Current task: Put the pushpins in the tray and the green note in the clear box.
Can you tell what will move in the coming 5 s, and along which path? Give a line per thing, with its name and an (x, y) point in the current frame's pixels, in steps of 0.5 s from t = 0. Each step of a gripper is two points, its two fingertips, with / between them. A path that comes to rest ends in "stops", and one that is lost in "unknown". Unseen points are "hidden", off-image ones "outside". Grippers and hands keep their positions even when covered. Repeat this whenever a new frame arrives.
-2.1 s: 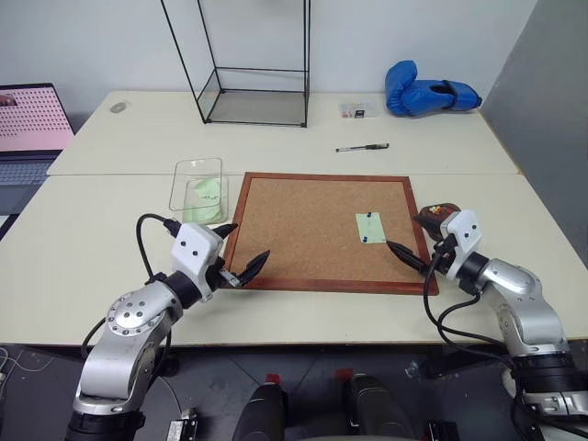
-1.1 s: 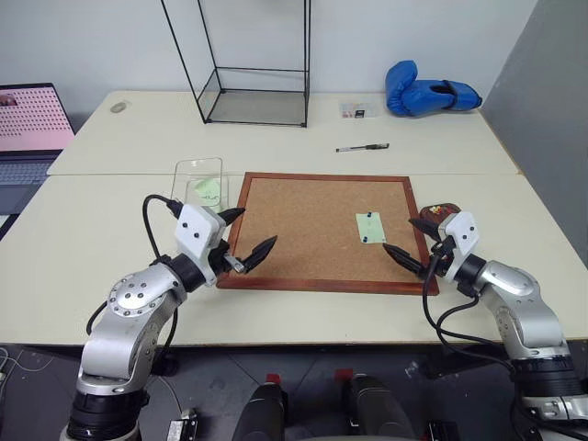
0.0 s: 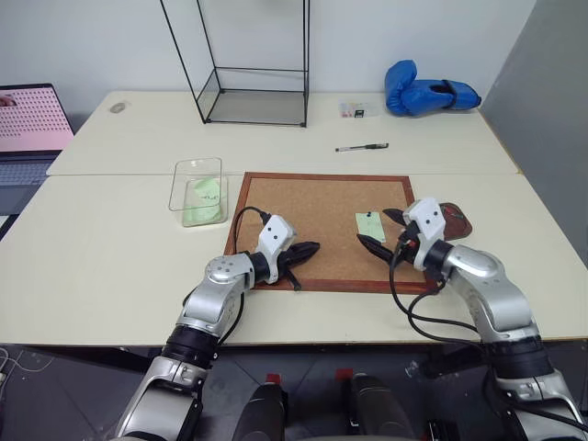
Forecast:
blue pushpin: (369, 215) (369, 215) (369, 215) (369, 215) (400, 213) (438, 211) hidden hidden hidden (448, 221) hidden
right gripper: (356, 234)/(382, 210) (357, 227)/(377, 210) (362, 221)/(373, 211) (367, 215)/(369, 212) (398, 214)/(400, 211) (436, 213)/(439, 210) (444, 222)/(448, 219) (431, 227)/(452, 208) (387, 241)/(407, 224) (382, 239)/(393, 229) (387, 231)/(393, 224)

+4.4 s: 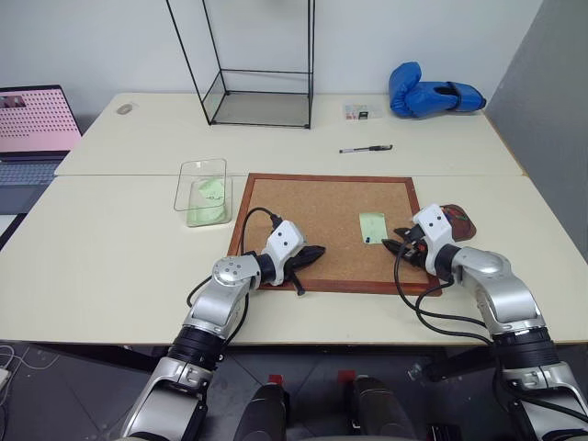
green note: (372, 228) (373, 228) (374, 229) (374, 229) (374, 229) (374, 229) (374, 229) (374, 229) (372, 220) (366, 208) (360, 208)
clear pushpin: (383, 240) (387, 232) (391, 224) hidden hidden hidden hidden (449, 220) stops
blue pushpin: (367, 240) (368, 240) (369, 241) (369, 241) (369, 241) (369, 241) (369, 241) (369, 241) (367, 232) (361, 223) (356, 223)
left gripper: (325, 247)/(326, 249) (326, 248)/(327, 249) (326, 248)/(327, 250) (327, 248)/(328, 250) (327, 248)/(328, 250) (327, 248)/(328, 250) (327, 248)/(328, 251) (327, 248)/(328, 251) (328, 249)/(329, 251) (323, 236)/(327, 242) (334, 209)/(332, 215)
right gripper: (381, 241)/(393, 230) (386, 232)/(393, 225) (390, 224)/(393, 220) (420, 220)/(423, 217) (441, 223)/(446, 219) (425, 229)/(435, 220) (393, 237)/(403, 227) (367, 243)/(374, 234) (365, 233)/(367, 231) (358, 224)/(361, 220) (354, 225)/(356, 221)

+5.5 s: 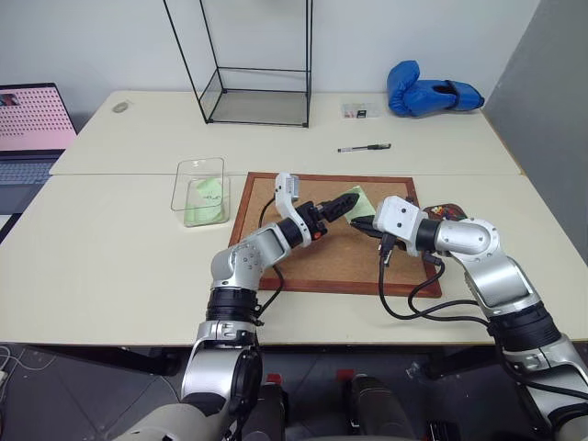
green note: (356, 205) (354, 203) (352, 202) (347, 196) (341, 191) (337, 191) (345, 202) (304, 191) (254, 177) (197, 181) (200, 188)
blue pushpin: (353, 222) (351, 220) (349, 219) (351, 207) (360, 188) (411, 190) hidden hidden hidden hidden hidden
left gripper: (357, 193)/(357, 199) (365, 190)/(363, 196) (358, 190)/(358, 193) (351, 184)/(351, 187) (339, 178)/(340, 181) (335, 177)/(335, 180) (345, 188)/(345, 190) (305, 177)/(306, 179) (257, 162)/(258, 165) (200, 162)/(202, 164) (189, 164)/(203, 164)
right gripper: (350, 223)/(352, 220) (348, 222)/(350, 219) (347, 221)/(349, 217) (348, 208)/(350, 204) (358, 189)/(359, 186) (409, 191)/(411, 188) (445, 220)/(447, 217) (408, 219)/(420, 200) (364, 217)/(382, 185) (330, 225)/(345, 187) (326, 228)/(340, 191)

